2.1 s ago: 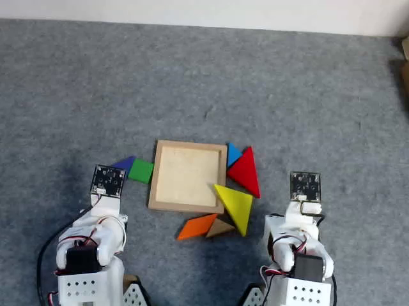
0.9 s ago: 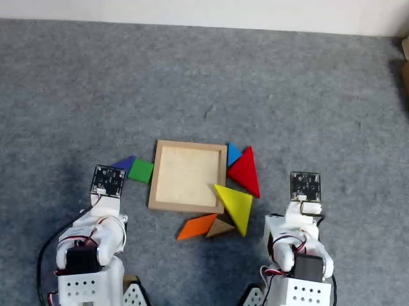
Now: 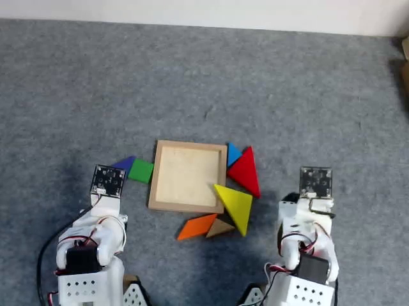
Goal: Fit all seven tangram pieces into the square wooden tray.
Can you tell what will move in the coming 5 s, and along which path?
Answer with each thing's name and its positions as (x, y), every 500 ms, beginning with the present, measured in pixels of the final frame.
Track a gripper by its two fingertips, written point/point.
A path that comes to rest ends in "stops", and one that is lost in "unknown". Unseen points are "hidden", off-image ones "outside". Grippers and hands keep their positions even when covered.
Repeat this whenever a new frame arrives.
large yellow triangle: (236, 206) (236, 206) (236, 206) (236, 206) (241, 203) (251, 197) (261, 193) (267, 191) (257, 186) (213, 173) (206, 176)
large red triangle: (245, 172) (245, 172) (245, 172) (245, 172) (246, 171) (249, 169) (251, 167) stops
right gripper: (298, 203)/(305, 203) (284, 185)/(292, 183) (253, 185)/(262, 181) (231, 200)/(241, 193) (237, 200)/(247, 194) (248, 194)/(258, 189) (258, 189)/(267, 185) (263, 188)/(271, 184) (253, 183)/(262, 179) (210, 172)/(219, 167) (202, 175)/(212, 170)

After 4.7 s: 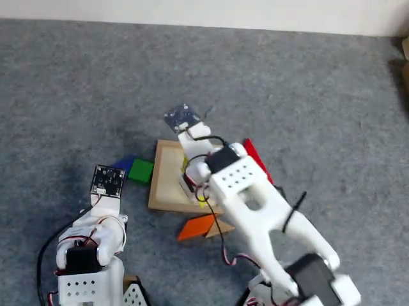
large yellow triangle: (201, 177) (208, 176) stops
large red triangle: (252, 165) (252, 165) (252, 165) (252, 165) hidden (254, 166) (257, 167) (259, 166) (259, 165) (264, 163) (267, 163)
small light blue triangle: hidden hidden hidden (232, 154) hidden hidden (233, 151) (233, 151) (233, 152) (236, 157) (238, 160)
right gripper: (198, 176)/(206, 171) (204, 175)/(215, 169) (234, 151)/(246, 148) (244, 156)/(256, 153) (240, 165)/(252, 162) (241, 167)/(252, 163) (247, 166)/(258, 162) (247, 161)/(258, 158) (243, 155)/(254, 153) (247, 159)/(258, 157) (250, 160)/(262, 157)

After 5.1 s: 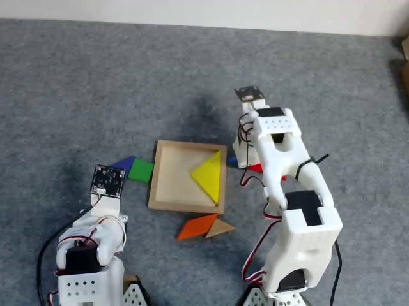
large red triangle: (267, 163) (268, 163) (271, 163) (278, 159) (286, 155) (291, 152) (291, 152) (292, 153) (292, 153) stops
right gripper: (250, 159)/(261, 156) (251, 163)/(262, 159) (255, 162)/(267, 159) (237, 161)/(246, 156) (220, 161)/(226, 154) (207, 160)/(212, 152) (213, 159)/(219, 152) (236, 155)/(244, 149) (259, 151)/(269, 147) (282, 147)/(294, 145) (283, 150)/(294, 147)

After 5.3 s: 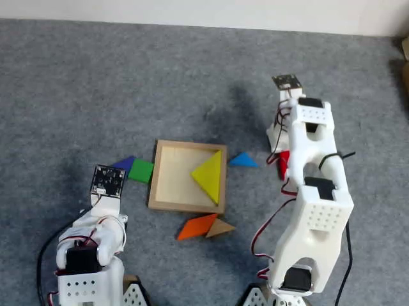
large red triangle: (291, 157) (289, 163) (289, 163) (289, 164) (289, 164) (289, 164) (283, 164) (251, 162) (210, 169) (193, 183) (185, 192)
right gripper: (283, 151)/(295, 149) (283, 156)/(295, 153) (278, 159)/(290, 156) (284, 160)/(295, 158) (284, 163)/(295, 161) (286, 163)/(295, 161) (279, 162)/(287, 160) (247, 161)/(255, 158) (207, 168)/(214, 164) (191, 184)/(195, 177) (184, 194)/(186, 184)

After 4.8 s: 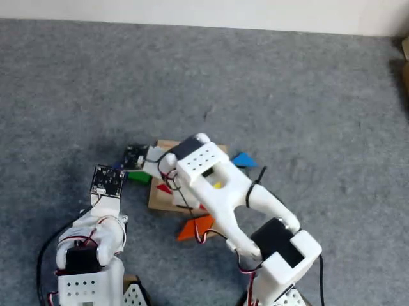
small light blue triangle: (243, 161) (243, 161) hidden (243, 161) hidden (243, 161) hidden (251, 172) (255, 174) (259, 175) (258, 171)
right gripper: (185, 194)/(187, 185) (183, 194)/(186, 183) (196, 178)/(201, 169) (198, 177)/(204, 169) (222, 155)/(231, 149) (239, 159)/(250, 156) (239, 162)/(250, 159) (244, 169)/(253, 165) (249, 172)/(257, 167) (252, 173)/(260, 168) (252, 170)/(260, 164)

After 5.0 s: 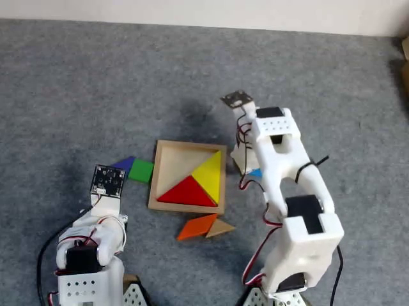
small light blue triangle: (258, 171) hidden hidden hidden (201, 159) hidden (206, 153) stops
right gripper: (252, 170)/(260, 164) (227, 168)/(233, 161) (204, 164)/(206, 156) (201, 162)/(205, 154) (199, 160)/(204, 153) (198, 157)/(205, 150) (209, 149)/(216, 142) (216, 141)/(223, 133) (210, 188)/(217, 179) (204, 226)/(209, 217) (195, 231)/(197, 221)

